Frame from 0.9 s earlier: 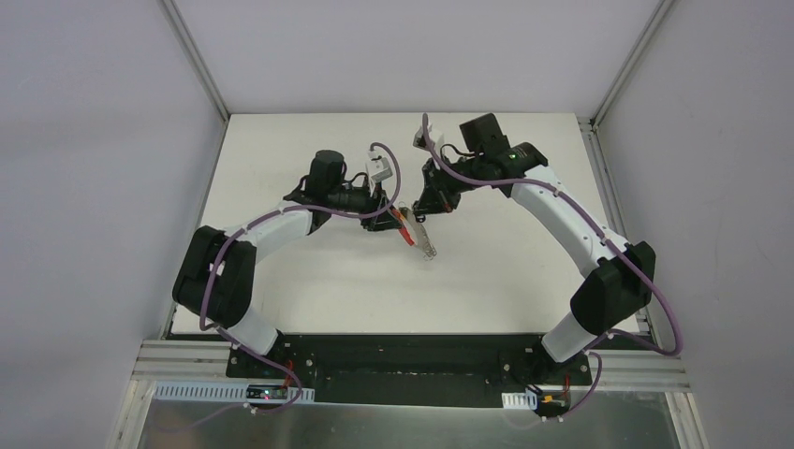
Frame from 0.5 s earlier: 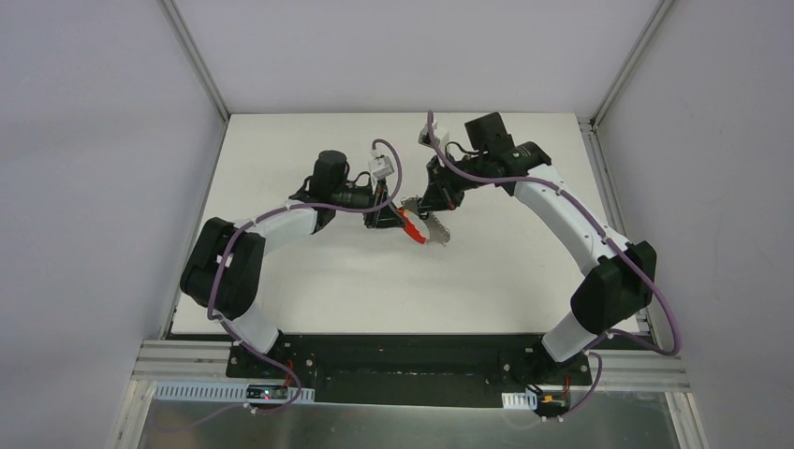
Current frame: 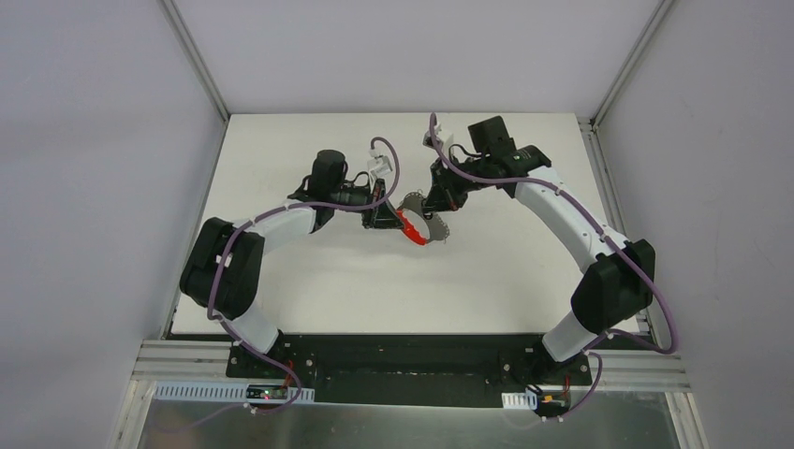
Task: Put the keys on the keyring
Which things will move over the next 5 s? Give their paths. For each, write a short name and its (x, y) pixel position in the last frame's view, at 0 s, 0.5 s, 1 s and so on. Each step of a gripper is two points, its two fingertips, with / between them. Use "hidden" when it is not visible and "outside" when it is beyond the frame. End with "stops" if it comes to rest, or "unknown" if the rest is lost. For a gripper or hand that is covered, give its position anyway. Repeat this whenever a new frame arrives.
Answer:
metal keyring holder with red handle: (423, 220) (408, 235) (409, 236) (421, 213) (422, 227) (412, 253) (404, 265) stops
key with black tag: (428, 213) (431, 220) hidden hidden (422, 206) (415, 219) (409, 228) stops
robot's left gripper: (406, 222)/(407, 223) (392, 235)/(392, 235) (388, 248)/(388, 248) (408, 213)/(409, 213) (406, 228)/(407, 227) (392, 256)/(393, 255) (381, 269)/(386, 266) (365, 269)/(381, 265) (337, 237)/(363, 244) (274, 187)/(314, 196) (264, 194)/(304, 201)
robot's right gripper: (423, 209)/(423, 209) (427, 215)/(427, 215) (431, 228)/(435, 224) (449, 216)/(456, 210) (457, 219)/(465, 213) (457, 220)/(465, 214) (457, 220)/(465, 214) (459, 222)/(467, 215) (465, 215)/(490, 198) (483, 186)/(518, 178) (490, 192)/(526, 188)

